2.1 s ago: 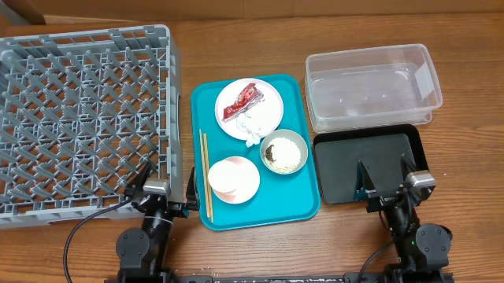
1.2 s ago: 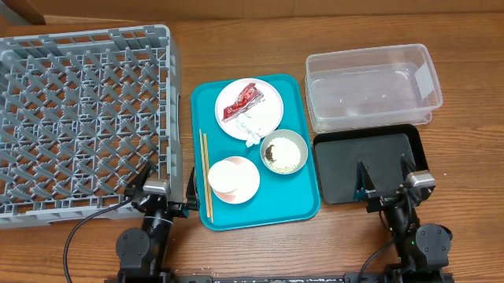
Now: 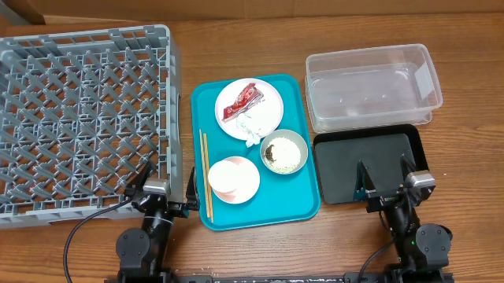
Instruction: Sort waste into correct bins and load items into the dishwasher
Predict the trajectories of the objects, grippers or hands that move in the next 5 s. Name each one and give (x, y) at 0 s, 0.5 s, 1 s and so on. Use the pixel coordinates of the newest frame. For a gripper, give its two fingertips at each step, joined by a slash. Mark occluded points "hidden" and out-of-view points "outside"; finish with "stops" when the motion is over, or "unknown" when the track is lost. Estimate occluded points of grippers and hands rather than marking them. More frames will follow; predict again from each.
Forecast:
crumpled white napkin: (249, 130) (249, 130) (249, 130) (249, 130) (249, 130) (249, 130) (249, 129) (249, 128) hidden (337, 111) (336, 110)
robot's left gripper: (151, 164)/(193, 168) (150, 171)/(191, 174) (144, 173)/(187, 171) (148, 181)/(190, 178) (124, 186)/(165, 173) (119, 188)/(159, 172) stops
robot's right gripper: (360, 162)/(401, 156) (362, 163)/(397, 163) (370, 157)/(408, 164) (351, 149)/(386, 154) (323, 129)/(357, 127) (250, 117)/(279, 102) (245, 128)/(262, 121) (256, 120)/(256, 120) (333, 74)/(335, 74) (303, 52)/(328, 59) (229, 75)/(255, 76)

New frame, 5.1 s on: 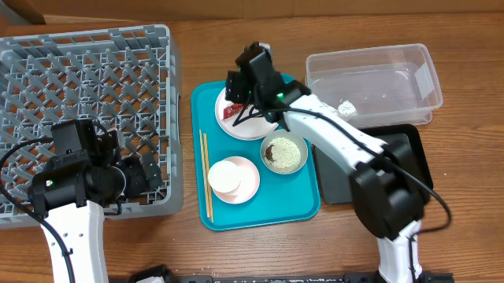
red foil wrapper: (243, 102) (242, 107) hidden hidden hidden hidden (370, 97) stops
grey bowl: (283, 152) (283, 152) (283, 152) (283, 152) (283, 152) (283, 152) (283, 152) (283, 152) (285, 155) (292, 161) (304, 152)
white rice: (283, 155) (283, 155) (283, 155) (283, 155) (283, 155) (283, 155) (283, 155) hidden hidden (292, 164) (304, 155)
robot's right gripper: (230, 82)/(254, 85) (231, 98)/(251, 104) (252, 104)/(252, 104) (349, 94)/(349, 94) (355, 93)/(370, 98) (337, 126)/(358, 125) (271, 170)/(283, 162) (269, 174)/(277, 169) (273, 177)/(277, 174) (275, 174)/(275, 174) (276, 158)/(276, 158)

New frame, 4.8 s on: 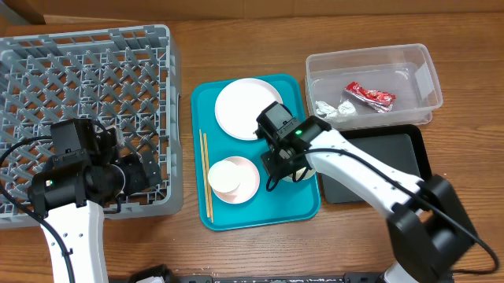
grey bowl: (294, 160) (319, 141) (339, 147) (358, 153) (380, 145) (380, 145) (379, 145) (376, 145) (372, 145) (369, 153) (371, 151)
white rice: (294, 163) (320, 145) (346, 155) (365, 175) (374, 174) stops
robot's right gripper: (276, 168)/(276, 168) (299, 138)/(299, 138) (334, 136)/(334, 136) (364, 139)/(364, 139) (393, 132)/(393, 132) (393, 132)/(393, 132) (391, 136)/(391, 136) (387, 132)/(387, 132) (380, 136)/(380, 136) (373, 144)/(373, 144) (364, 143)/(364, 143)

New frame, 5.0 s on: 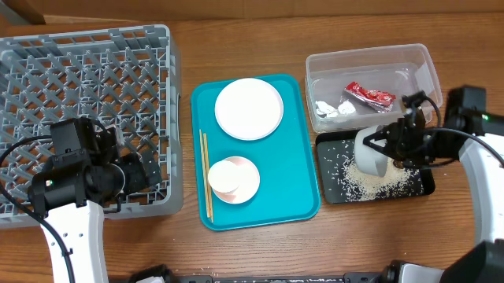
grey bowl: (371, 151) (331, 125) (292, 105) (272, 106) (260, 106) (256, 106) (253, 106) stops
white cup: (225, 176) (225, 176) (225, 176) (225, 176) (225, 176) (225, 176) (225, 176) (225, 176) (233, 180) (264, 136) (269, 134)
robot's left gripper: (118, 184)/(158, 168) (118, 184)/(158, 168) (117, 184)/(158, 168) (117, 184)/(158, 168) (117, 184)/(158, 168) (117, 184)/(158, 168) (117, 183)/(158, 168) (117, 184)/(158, 168) (117, 184)/(158, 168) (125, 179)/(164, 164) (192, 137)/(223, 144)
robot's right gripper: (364, 143)/(364, 143) (325, 148)/(325, 148) (273, 109)/(273, 109) (253, 108)/(253, 108) (246, 123)/(247, 123) (248, 128)/(259, 119) (241, 154)/(257, 145) (236, 177)/(246, 173) (246, 177)/(246, 177) (276, 133)/(276, 133) (284, 122)/(286, 122)

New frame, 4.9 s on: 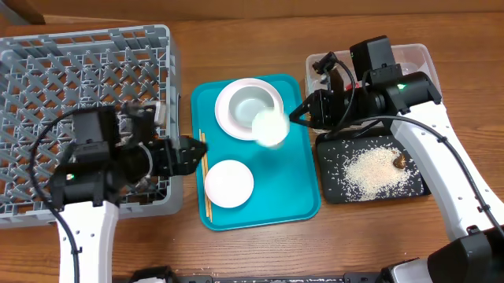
white cup: (270, 127) (262, 159) (268, 168) (284, 187) (299, 198) (297, 198) hidden hidden hidden hidden (288, 164)
robot's left gripper: (175, 146)/(209, 146) (214, 132)/(243, 146) (162, 165)/(202, 161) (136, 169)/(176, 157) stops
robot's right gripper: (290, 120)/(292, 120) (284, 128)/(287, 128) (271, 145)/(283, 140) (265, 176)/(275, 171) (282, 185)/(293, 179) (293, 178)/(306, 172) (294, 205)/(308, 197) (297, 195)/(309, 190) (305, 185)/(305, 185) (301, 182)/(308, 180) (287, 179)/(300, 173)

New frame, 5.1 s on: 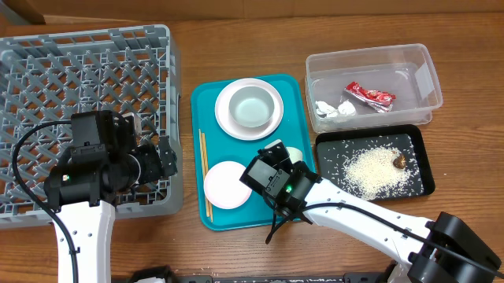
white cup: (288, 164) (295, 169) (300, 171) hidden hidden (285, 125) (284, 115) (275, 126) (271, 130) (267, 135) (254, 130)
robot's left gripper: (134, 169)/(174, 157) (134, 169)/(174, 157) (134, 169)/(174, 157) (134, 169)/(174, 157) (134, 169)/(174, 157) (172, 149)/(205, 150) (223, 121)/(246, 145) (255, 117)/(267, 155) (261, 119)/(272, 158) (267, 124)/(277, 154) (259, 122)/(273, 143)
robot's right gripper: (286, 179)/(300, 172) (282, 176)/(295, 168) (291, 172)/(301, 167) (305, 167)/(305, 167) (294, 166)/(294, 166) (304, 122)/(304, 122) (290, 122)/(290, 122) (280, 132)/(280, 132) (276, 136)/(276, 136) (272, 139)/(272, 139) (271, 136)/(273, 137)

